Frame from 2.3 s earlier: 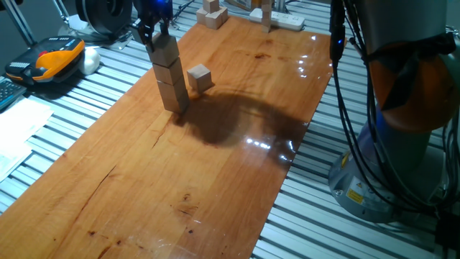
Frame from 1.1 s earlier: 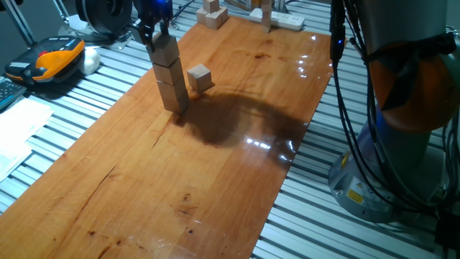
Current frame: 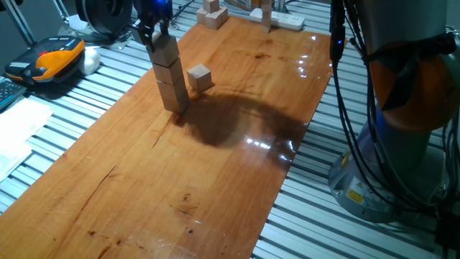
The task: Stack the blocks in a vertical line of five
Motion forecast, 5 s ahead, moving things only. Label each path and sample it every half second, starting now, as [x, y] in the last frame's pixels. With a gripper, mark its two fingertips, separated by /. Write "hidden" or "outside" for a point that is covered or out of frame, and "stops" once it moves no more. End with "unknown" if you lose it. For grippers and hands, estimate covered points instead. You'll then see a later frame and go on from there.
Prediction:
gripper: [152, 49]/[165, 37] [152, 49]/[165, 37] [151, 50]/[165, 35] [151, 47]/[166, 33] [152, 42]/[165, 30] [159, 34]/[165, 29] [169, 30]/[170, 29] [174, 30]/[174, 30] [177, 35]/[177, 35] [179, 39]/[179, 39] [186, 46]/[186, 46]

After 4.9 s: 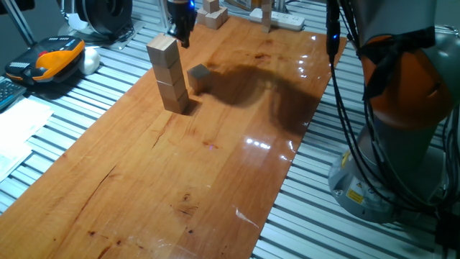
gripper: [185, 44]/[185, 44] [192, 52]/[192, 52] [191, 51]/[191, 51] [192, 51]/[192, 51] [189, 54]/[193, 51] [186, 60]/[197, 51] [184, 64]/[203, 51] [186, 65]/[202, 56] [185, 67]/[206, 56] [185, 70]/[206, 58] [184, 72]/[205, 60]

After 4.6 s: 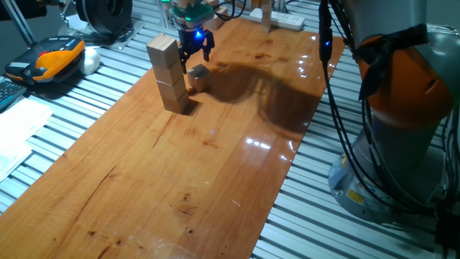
wooden cube block: [199, 78] [199, 78] [199, 78] [200, 78] [200, 78] [200, 78] [198, 69] [196, 59] [194, 50] [191, 41] [191, 34]
gripper: [184, 71]/[205, 59] [184, 72]/[205, 61] [185, 73]/[205, 62] [188, 76]/[205, 67] [190, 79]/[206, 70] [191, 77]/[205, 70] [192, 72]/[205, 65] [190, 61]/[203, 54] [186, 49]/[199, 42] [183, 39]/[196, 32] [184, 32]/[196, 23]

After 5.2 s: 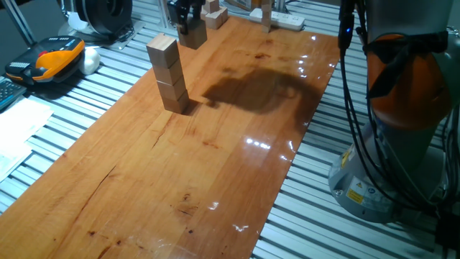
wooden cube block: [192, 34] [192, 34] [192, 34] [192, 34] [192, 34] [191, 27] [187, 19] [178, 16] [166, 18] [160, 23] [157, 27]
gripper: [185, 32]/[196, 23] [185, 32]/[197, 23] [185, 32]/[197, 23] [184, 32]/[197, 23] [184, 32]/[197, 23] [184, 27]/[197, 19] [180, 17]/[192, 8] [171, 12]/[184, 3] [160, 15]/[173, 5] [152, 20]/[165, 10] [148, 23]/[161, 12]

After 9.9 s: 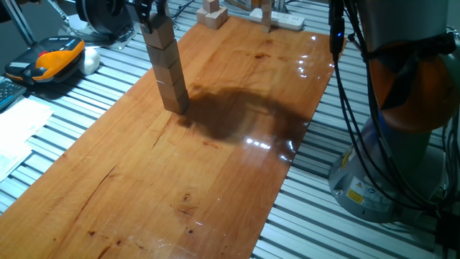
gripper: [149, 30]/[162, 19] [149, 30]/[162, 19] [150, 30]/[162, 19] [150, 30]/[163, 18] [150, 30]/[162, 19] [150, 30]/[163, 19] [150, 30]/[163, 19] [148, 30]/[164, 17] [147, 25]/[164, 11] [151, 16]/[165, 4] [160, 9]/[166, 5]

